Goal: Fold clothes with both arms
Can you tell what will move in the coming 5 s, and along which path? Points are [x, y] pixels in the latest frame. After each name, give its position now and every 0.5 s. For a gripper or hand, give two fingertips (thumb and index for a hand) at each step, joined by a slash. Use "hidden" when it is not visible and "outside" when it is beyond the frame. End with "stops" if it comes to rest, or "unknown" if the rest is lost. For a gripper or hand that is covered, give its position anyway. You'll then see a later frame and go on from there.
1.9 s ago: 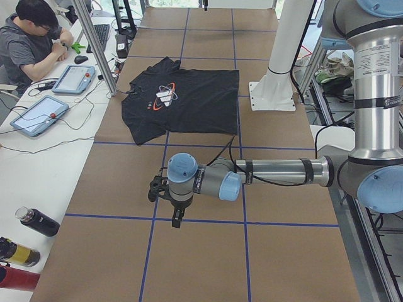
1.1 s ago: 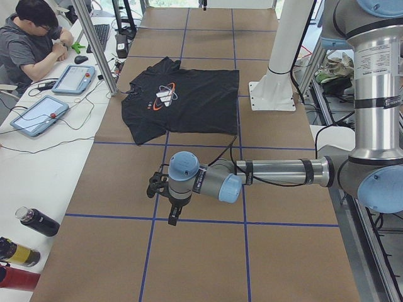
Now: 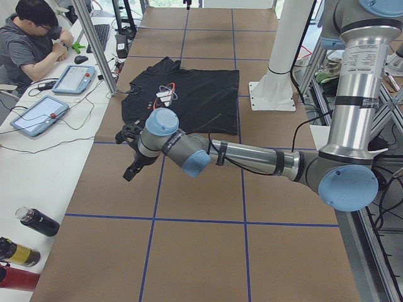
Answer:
hand on the left: [65, 48]/[67, 52] [65, 48]/[67, 52] [65, 48]/[67, 52] [65, 48]/[67, 52] [65, 48]/[67, 52] [66, 43]/[70, 43] [66, 42]/[70, 42] [66, 43]/[69, 43] [65, 43]/[69, 44] [65, 45]/[68, 48] [65, 47]/[67, 51]
robot's left gripper: [132, 182]/[147, 166] [122, 153]/[138, 139] [133, 142]/[149, 130] [136, 142]/[151, 130] stops
robot's right gripper: [189, 11]/[186, 6] [180, 17]/[178, 11] [171, 33]/[171, 28] [166, 54]/[167, 48] [165, 60]/[166, 55] [166, 60]/[166, 57] [165, 59]/[165, 59] [162, 57]/[162, 57] [155, 59]/[155, 59] [153, 71]/[153, 71] [156, 78]/[156, 78]

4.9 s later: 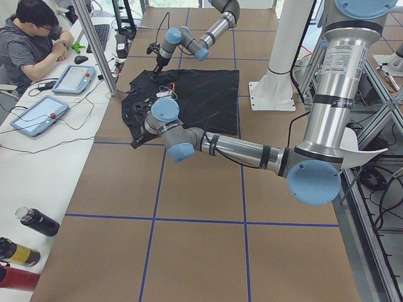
robot's left gripper: [137, 145]/[152, 133] [134, 144]/[149, 131] [132, 132]/[141, 119] [132, 133]/[138, 119] [132, 142]/[137, 129] [133, 145]/[137, 135] [137, 145]/[140, 137] [137, 145]/[139, 140] [138, 141]/[138, 141] [139, 129]/[139, 129] [140, 112]/[140, 112]
robot's right gripper: [156, 78]/[156, 78] [154, 75]/[157, 70] [165, 50]/[167, 43] [177, 33]/[177, 26] [185, 25]/[184, 20] stops

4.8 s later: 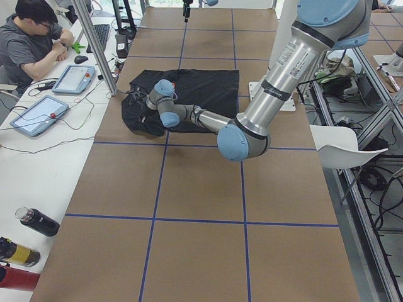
robot's left gripper: [140, 120]/[140, 119] [142, 104]/[142, 104] [145, 100]/[145, 100] [146, 102]/[146, 98] [152, 100]/[156, 89] [170, 96]/[175, 83] [191, 107]/[195, 94] [213, 123]/[216, 110] [230, 131]/[231, 118] [233, 132]/[234, 123] [233, 133]/[234, 126]
robot's right gripper: [186, 23]/[185, 18] [186, 23]/[185, 18] [186, 24]/[184, 18] [185, 24]/[184, 18] [183, 26]/[182, 21] [189, 35]/[190, 31] [208, 48]/[209, 42] [224, 55]/[225, 49] [227, 57]/[228, 51] stops

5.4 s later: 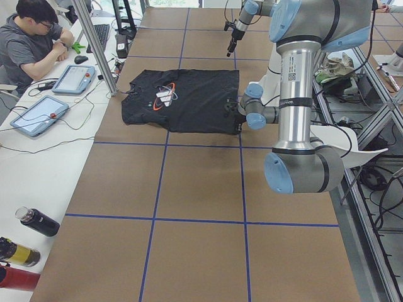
robot's left gripper: [234, 134]/[234, 127] [235, 134]/[236, 127] [236, 134]/[236, 128] [237, 135]/[237, 130] [237, 134]/[237, 131] [236, 131]/[236, 131] [235, 128]/[235, 128] [235, 126]/[235, 126] stops
robot's right gripper: [228, 57]/[229, 51] [228, 57]/[229, 52] [228, 57]/[229, 52] [228, 57]/[229, 52] [228, 57]/[229, 52] [228, 59]/[228, 53] [228, 68]/[229, 63] [233, 71]/[234, 66] [235, 72]/[235, 68] stops

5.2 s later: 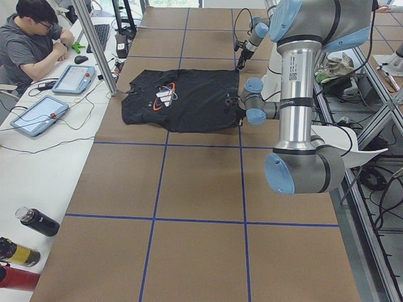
black printed T-shirt: [180, 99] [180, 99] [180, 99] [181, 99] [189, 96] [198, 93] [200, 91] [195, 92] [191, 92] [188, 93] [186, 95]
robot's left gripper: [236, 125]/[236, 125] [236, 124]/[236, 124] [236, 124]/[236, 124] [235, 121]/[235, 121] [231, 108]/[231, 108] [242, 90]/[242, 90] [253, 87]/[253, 87] [217, 94]/[217, 94] [189, 90]/[189, 90] [169, 95]/[169, 95] [159, 107]/[159, 107]
robot's right gripper: [236, 72]/[236, 71] [236, 72]/[236, 71] [237, 72]/[237, 71] [232, 67]/[232, 67] [225, 54]/[225, 54] [244, 46]/[244, 46] [248, 41]/[248, 41] [223, 47]/[223, 47] [202, 39]/[202, 39] [188, 42]/[188, 42] [180, 48]/[180, 48]

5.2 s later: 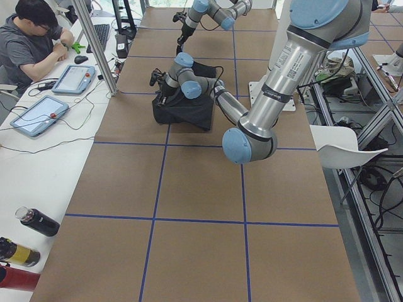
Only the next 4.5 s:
hand on the left: [65, 47]/[67, 51] [65, 47]/[67, 51] [65, 47]/[67, 51] [65, 48]/[67, 51] [65, 48]/[67, 52] [65, 48]/[67, 52] [65, 48]/[67, 52] [65, 48]/[67, 52] [64, 43]/[66, 44] [62, 40]/[65, 37]
robot's left gripper: [156, 111]/[156, 111] [152, 120]/[152, 120] [151, 120]/[151, 120] [150, 118]/[155, 111] [168, 119]/[176, 107] [192, 126]/[197, 114] [196, 133]/[201, 121] [197, 132]/[201, 124] [200, 129]/[202, 124] [201, 127]/[201, 126]
robot's right gripper: [177, 51]/[177, 51] [174, 57]/[174, 57] [174, 58]/[174, 57] [171, 56]/[174, 51] [177, 50]/[181, 44] [182, 48]/[185, 42] stops

